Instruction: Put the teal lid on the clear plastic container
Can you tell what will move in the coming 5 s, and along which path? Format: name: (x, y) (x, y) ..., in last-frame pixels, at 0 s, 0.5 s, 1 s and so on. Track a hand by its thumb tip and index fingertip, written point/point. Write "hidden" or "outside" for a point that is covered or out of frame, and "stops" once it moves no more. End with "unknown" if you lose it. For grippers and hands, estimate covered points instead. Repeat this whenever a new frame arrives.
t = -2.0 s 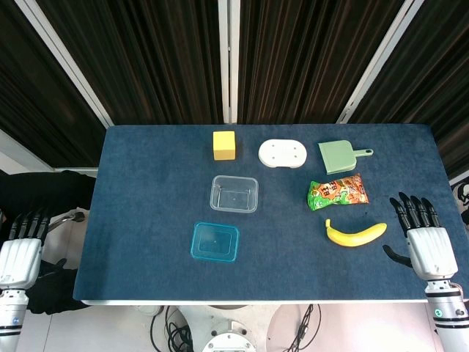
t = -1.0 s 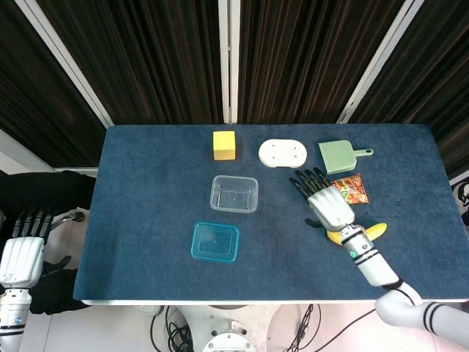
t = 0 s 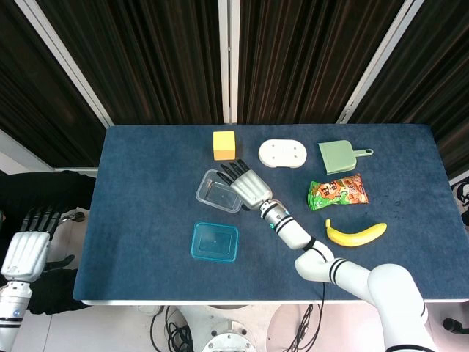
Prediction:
teal plastic lid: (215, 242) (215, 242) (215, 242) (215, 242) (215, 242) (215, 242) (217, 243) (211, 225) (221, 198) (229, 191) (229, 192)
left robot hand: (73, 256)/(61, 207) (130, 257)/(149, 213) (176, 260)/(206, 219) (199, 268)/(226, 230) (201, 262)/(223, 223) (202, 260)/(222, 222) (201, 261)/(222, 223) (192, 242)/(219, 201) (197, 211)/(229, 175) (207, 202)/(239, 171) (208, 203)/(240, 173)
right robot hand: (243, 207)/(217, 172) (287, 205)/(269, 162) (361, 226)/(359, 176) (378, 230)/(386, 179) (381, 232)/(390, 182) (385, 234)/(397, 184) (385, 236)/(398, 187) (383, 238)/(395, 189) (389, 239)/(404, 189) (393, 239)/(409, 188) (393, 238)/(410, 187)

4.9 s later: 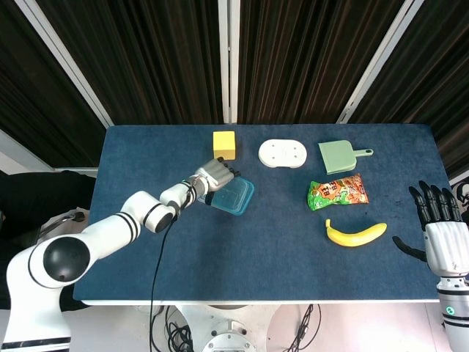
teal plastic lid: (229, 193) (226, 191) (223, 191) stops
left robot hand: (209, 204)/(240, 174) (205, 202)/(237, 172) (204, 204)/(232, 172) (203, 204)/(232, 171) (207, 202)/(235, 168) (199, 213)/(223, 177) (196, 214)/(218, 180) (190, 226)/(215, 190) (185, 233)/(211, 196) (190, 234)/(217, 197) (203, 240)/(232, 205)

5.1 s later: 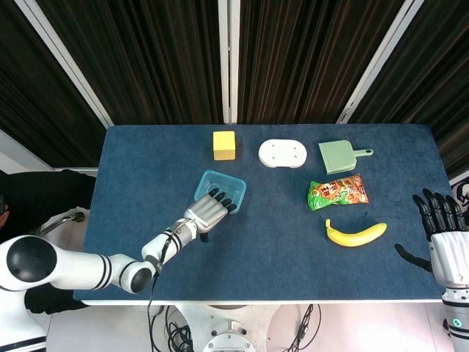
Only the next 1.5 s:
left robot hand: (206, 241)/(236, 207) (203, 243)/(233, 208) (195, 236)/(220, 198) (167, 211)/(176, 166)

